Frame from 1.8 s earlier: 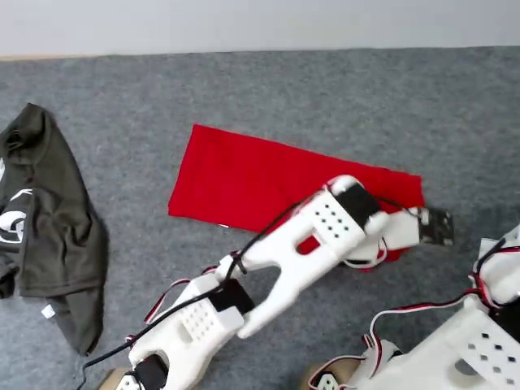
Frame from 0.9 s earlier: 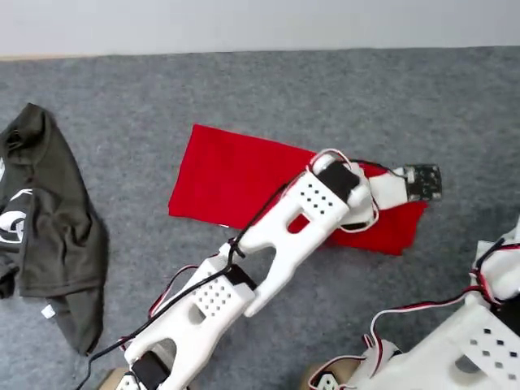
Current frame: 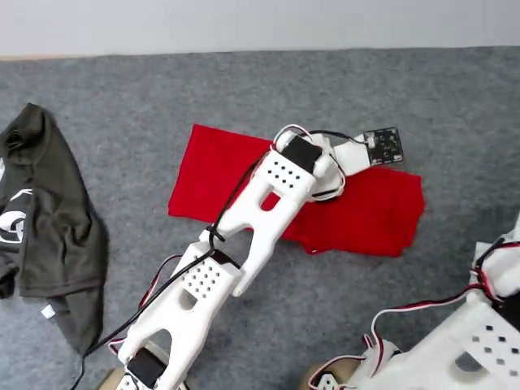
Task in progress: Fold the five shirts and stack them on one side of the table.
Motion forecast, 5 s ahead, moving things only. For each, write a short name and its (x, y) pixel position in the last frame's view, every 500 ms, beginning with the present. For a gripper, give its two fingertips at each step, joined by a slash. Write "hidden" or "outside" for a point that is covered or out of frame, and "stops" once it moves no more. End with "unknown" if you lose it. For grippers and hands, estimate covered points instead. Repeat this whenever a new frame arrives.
left gripper: (305, 188)/(301, 180) (305, 184)/(301, 175) (310, 214)/(307, 205) (301, 234)/(297, 224) (290, 207)/(286, 198) (300, 208)/(296, 198) (306, 219)/(302, 209) (304, 224)/(299, 214) (295, 218)/(291, 208) (314, 222)/(311, 212) (317, 216)/(314, 206)

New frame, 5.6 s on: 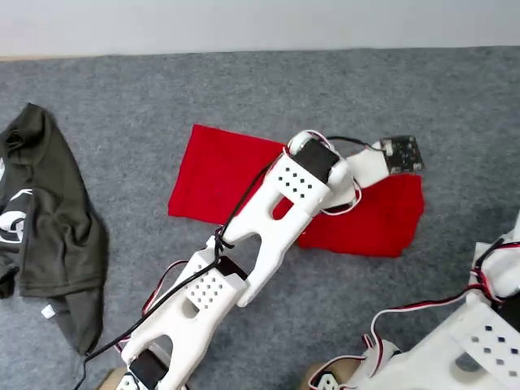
left gripper: (314, 203)/(310, 193) (244, 157)/(235, 151) (165, 139)/(154, 136) (132, 147)/(121, 144) (126, 151)/(115, 148) (126, 151)/(115, 148) (126, 151)/(115, 148) (119, 154)/(106, 152) (107, 171)/(92, 169) (109, 184)/(90, 183) (165, 168)/(142, 165)
right gripper: (477, 284)/(489, 288) (435, 261)/(448, 261) (380, 218)/(392, 215) (362, 195)/(373, 192) (355, 199)/(365, 196) (368, 194)/(378, 191) (368, 182)/(378, 179) (328, 169)/(339, 169) (268, 171)/(279, 170) (230, 172)/(241, 172) (296, 160)/(307, 162)

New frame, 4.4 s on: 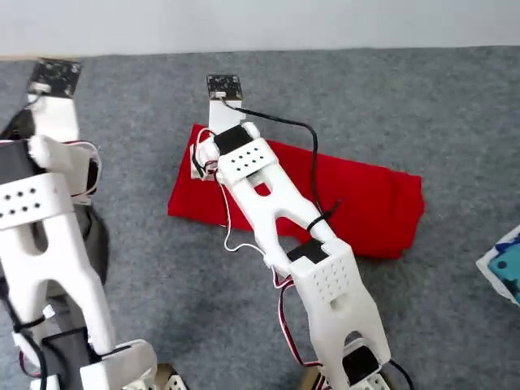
left gripper: (97, 188)/(80, 186) (153, 171)/(131, 168) (190, 165)/(167, 160) (197, 173)/(177, 167) (205, 181)/(188, 174) (212, 175)/(198, 168) (219, 164)/(209, 159) (226, 154)/(219, 150) (231, 162)/(217, 156) (271, 201)/(251, 189) (241, 188)/(220, 177)
right gripper: (217, 175)/(227, 174) (282, 162)/(294, 164) (341, 157)/(353, 161) (387, 162)/(400, 168) (434, 167)/(447, 176) outside outside outside (505, 223)/(517, 230) (467, 200)/(480, 206) (429, 189)/(443, 191)

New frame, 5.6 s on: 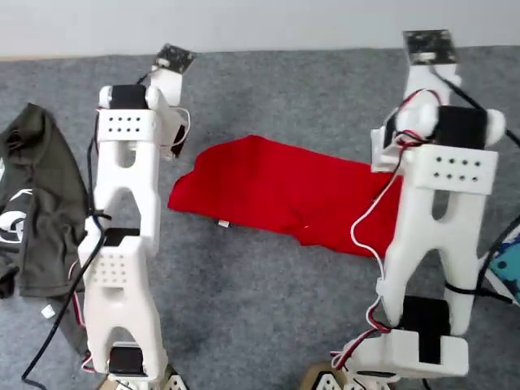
red shirt: (302, 197) (302, 197) (302, 197) (302, 195) (314, 196) (326, 197) (338, 198) (347, 201) (356, 204) (357, 211) (357, 215)
left gripper: (180, 154)/(160, 147) (196, 184)/(171, 174) (200, 196)/(177, 185) (197, 184)/(187, 180) (231, 181)/(222, 176) (265, 178)/(257, 173) (298, 179)/(291, 173) (327, 198)/(321, 192) (355, 217)/(349, 210) (356, 217)/(342, 202) (335, 200)/(316, 181)
right gripper: (387, 180)/(401, 179) (390, 181)/(405, 180) (391, 180)/(405, 179) (391, 180)/(405, 179) (426, 194)/(439, 196) (460, 208)/(473, 212) (488, 219)/(500, 226) outside outside outside outside

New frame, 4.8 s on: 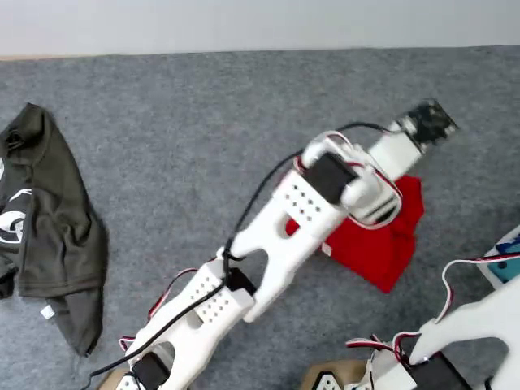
left gripper: (356, 218)/(338, 197) (303, 172)/(283, 158) (318, 197)/(298, 182) (324, 215)/(306, 200) stops
right gripper: outside (494, 260)/(507, 263) (431, 237)/(444, 236) (419, 235)/(432, 231) (417, 232)/(429, 228) (415, 230)/(426, 224) (414, 227)/(423, 221) (444, 223)/(454, 217) (421, 227)/(430, 220) (408, 220)/(417, 212) (410, 222)/(420, 214)

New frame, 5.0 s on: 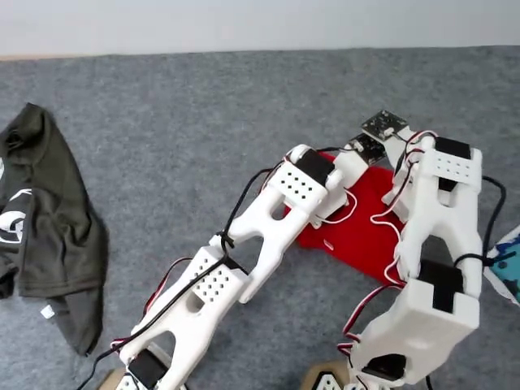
red shirt: (357, 214) (357, 214) (357, 214) (357, 214) (357, 214) (357, 214) (357, 214) (357, 214) (357, 213) (360, 209) (364, 204)
left gripper: (323, 215)/(305, 200) (319, 214)/(301, 199) (314, 210)/(296, 195) (314, 206)/(295, 191) (308, 199)/(289, 184) stops
right gripper: (410, 222)/(420, 214) (414, 218)/(421, 209) (417, 218)/(424, 208) (421, 219)/(430, 211) (414, 219)/(425, 214) (414, 203)/(426, 206) (379, 188)/(387, 198) (378, 188)/(386, 199) (377, 186)/(385, 197) (389, 172)/(395, 184) (409, 159)/(414, 171)

